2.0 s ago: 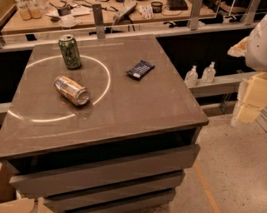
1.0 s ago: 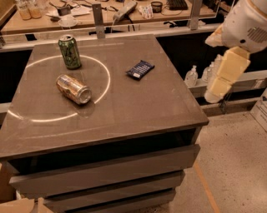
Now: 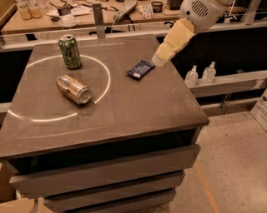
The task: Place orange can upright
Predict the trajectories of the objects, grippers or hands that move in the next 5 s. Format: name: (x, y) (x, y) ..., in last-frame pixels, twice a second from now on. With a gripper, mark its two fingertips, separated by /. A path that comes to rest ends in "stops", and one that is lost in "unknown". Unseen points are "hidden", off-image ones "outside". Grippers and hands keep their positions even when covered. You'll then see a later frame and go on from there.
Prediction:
robot gripper: (156, 63)/(174, 28) (149, 64)/(167, 29) (131, 67)/(151, 32) (96, 74)/(139, 45) (67, 78)/(119, 49) (54, 87)/(106, 55) (48, 100)/(96, 64) (44, 104)/(89, 70) (46, 104)/(86, 77) (59, 99)/(82, 83) (59, 92)/(79, 77)

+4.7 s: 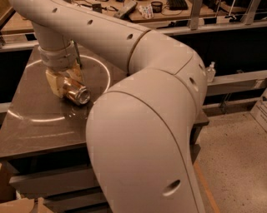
orange can: (73, 89) (70, 83) (67, 66) (72, 50) (82, 49) (87, 50) (91, 52) (95, 56) (96, 63) (97, 68) (96, 69)
robot gripper: (62, 97)/(82, 83) (57, 90)/(77, 73) (53, 70)/(68, 55) (57, 52)/(67, 38) (69, 51)/(77, 37) (75, 52)/(82, 38) (82, 54)/(88, 40) (88, 59)/(92, 44) (90, 66)/(94, 51) (91, 71)/(94, 56) (91, 72)/(94, 58)

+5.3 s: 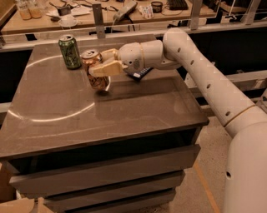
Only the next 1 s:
orange can: (95, 70) (97, 74) (100, 78)
robot gripper: (91, 72)/(93, 58) (94, 79)/(96, 58) (103, 90)/(102, 55)

